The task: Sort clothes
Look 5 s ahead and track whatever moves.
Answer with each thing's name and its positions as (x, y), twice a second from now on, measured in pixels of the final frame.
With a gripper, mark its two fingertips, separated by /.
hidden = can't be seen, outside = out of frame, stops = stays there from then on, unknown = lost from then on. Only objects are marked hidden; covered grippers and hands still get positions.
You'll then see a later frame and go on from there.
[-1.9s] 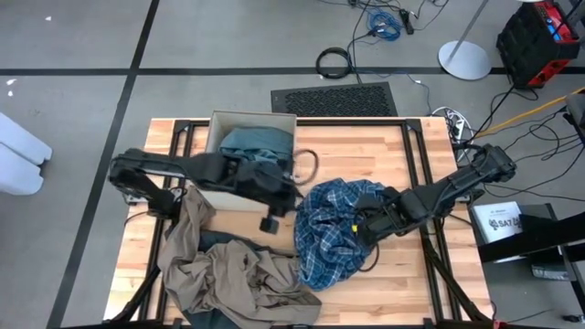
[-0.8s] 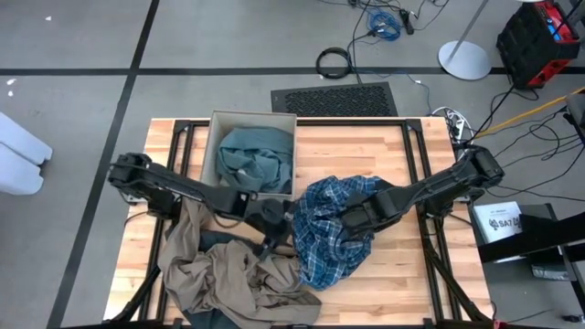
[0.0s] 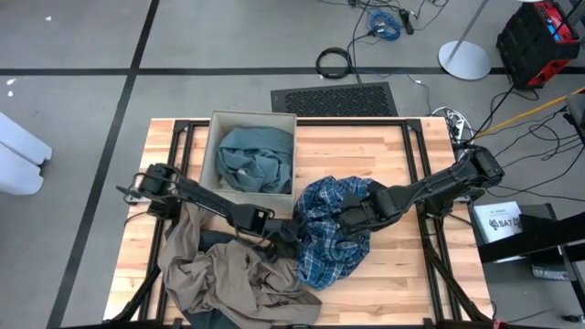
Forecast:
blue plaid shirt: (333, 227) (333, 222) (320, 186) (294, 124) (261, 95) (254, 109) (256, 145) (259, 158) (260, 159) (261, 159) (260, 151)
robot's left gripper: (305, 239)/(299, 245) (317, 221)/(317, 221) (321, 156)/(321, 156) (287, 66)/(287, 66) outside (242, 27)/(242, 27) (257, 98)/(257, 98) (253, 145)/(253, 146) (237, 123)/(240, 131) (239, 177)/(238, 185) (250, 179)/(251, 187)
robot's right gripper: (358, 214)/(358, 214) (357, 207)/(357, 207) (334, 171)/(334, 171) (326, 88)/(326, 88) (275, 43)/(275, 43) (262, 64)/(262, 64) (276, 116)/(276, 116) (282, 135)/(282, 135) (283, 132)/(283, 132) stops

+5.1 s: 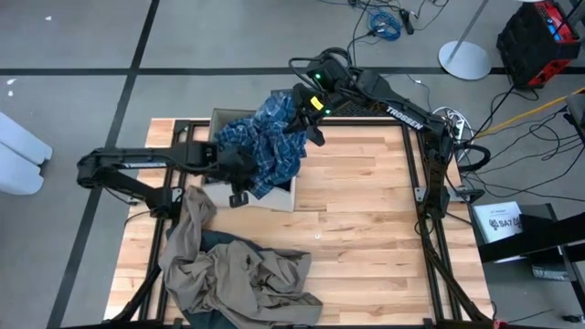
robot's left gripper: (251, 176)/(251, 183) (252, 162)/(252, 170) (247, 167)/(247, 175) (243, 186)/(243, 192) (242, 164)/(242, 171) (243, 182)/(241, 189) (256, 205)/(255, 213) (257, 184)/(257, 192) (249, 172)/(250, 179) (247, 180)/(247, 187) (239, 140)/(242, 148)
robot's right gripper: (284, 131)/(284, 131) (285, 132)/(285, 132) (286, 136)/(286, 136) (293, 145)/(293, 145) (294, 146)/(294, 146) (293, 145)/(293, 145) (291, 144)/(291, 144) (292, 144)/(292, 144) (291, 147)/(291, 147) (290, 152)/(290, 152) (285, 146)/(285, 146)

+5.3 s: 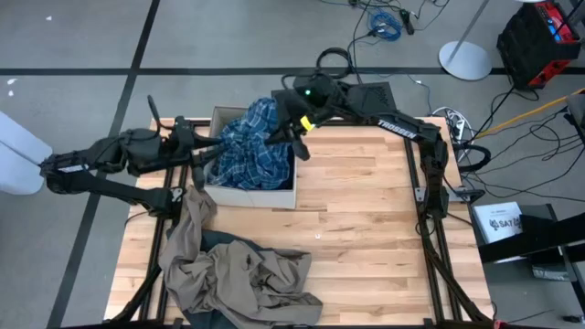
blue plaid shirt: (252, 151) (252, 156) (254, 158) (254, 157) (254, 156) (253, 154) (253, 154) (253, 155) (253, 160) stops
robot's left gripper: (226, 141)/(229, 149) (222, 139)/(227, 146) (206, 131)/(212, 136) stops
robot's right gripper: (265, 141)/(265, 141) (241, 158)/(241, 158) (250, 170)/(250, 170) (249, 165)/(249, 159) (266, 157)/(266, 143) (276, 172)/(271, 158) (268, 134)/(268, 120) (262, 133)/(262, 133) (245, 152)/(245, 152) (250, 161)/(250, 161) (248, 143)/(248, 140)

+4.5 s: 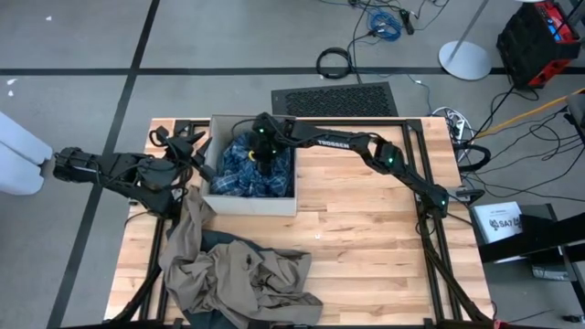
robot's left gripper: (207, 132)/(214, 138) (207, 132)/(214, 138) (207, 132)/(214, 138) (218, 140)/(223, 147) (248, 188)/(247, 197) (258, 228)/(256, 237) (249, 280)/(247, 288) (254, 266)/(254, 273) (258, 261)/(256, 269) (231, 243)/(230, 251) (221, 240)/(221, 247)
robot's right gripper: (250, 161)/(250, 161) (248, 143)/(248, 140) (257, 125)/(258, 114) (305, 179)/(303, 169) (329, 253)/(323, 240) (325, 287)/(321, 274) (321, 286)/(319, 273) (317, 290)/(315, 277) (321, 295)/(318, 282) (320, 293)/(316, 280) (318, 272)/(315, 260)

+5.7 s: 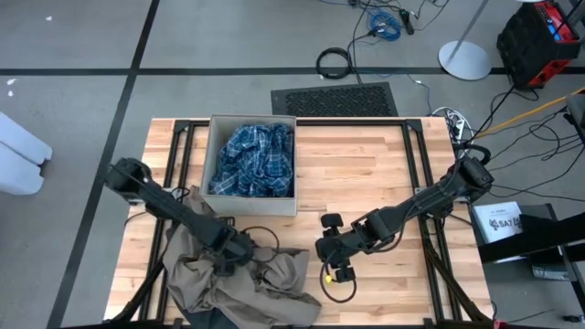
taupe trousers: (234, 271) (245, 271) (263, 256) (261, 229) (267, 222) (274, 214) (280, 206) (280, 201) (282, 207) (276, 228) (277, 243)
dark teal garment: (222, 281) (227, 287) (236, 289) (239, 281) (242, 280) (245, 279) (253, 276) (279, 265) (295, 261) (299, 266) (300, 268)
robot's left gripper: (230, 246)/(230, 253) (245, 243)/(245, 244) (256, 220)/(256, 220) (254, 190)/(254, 190) (255, 182)/(255, 182) (256, 180)/(256, 180) (267, 166)/(267, 166) (270, 144)/(270, 144) (253, 165)/(253, 165) (208, 229)/(208, 229) (215, 247)/(215, 247)
robot's right gripper: (322, 260)/(320, 248) (321, 255)/(318, 243) (328, 246)/(325, 233) (332, 249)/(328, 235) (316, 251)/(315, 238) (303, 227)/(303, 226) (368, 148)/(368, 148) (391, 118)/(391, 118) (373, 196)/(371, 190) (352, 184)/(353, 168) (324, 199)/(323, 182)

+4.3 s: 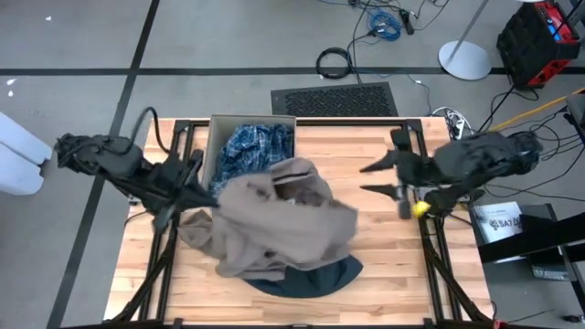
taupe trousers: (275, 222) (276, 237) (277, 246) (281, 246) (306, 235) (329, 172) (338, 134) (334, 209) (323, 243) (321, 247) (329, 244)
dark teal garment: (298, 265) (300, 267) (301, 269) (302, 268) (313, 258) (319, 220) (307, 189) (313, 196) (316, 204) (314, 209) (309, 214)
robot's left gripper: (225, 202)/(225, 202) (211, 246)/(211, 246) (217, 246)/(217, 246) (220, 245)/(220, 245) (257, 217)/(257, 217) (301, 137)/(301, 137) (309, 54)/(309, 54) (333, 201)/(333, 201) (315, 250)/(315, 250) (323, 216)/(323, 216) (337, 208)/(337, 208)
robot's right gripper: (362, 185)/(361, 172) (326, 197)/(326, 179) (316, 208)/(315, 191) (311, 196)/(311, 196) (372, 137)/(372, 137) (421, 51)/(421, 51) (432, 19)/(432, 19) (387, 136)/(387, 136) (367, 229)/(367, 229) (367, 204)/(367, 204) (382, 163)/(382, 163)

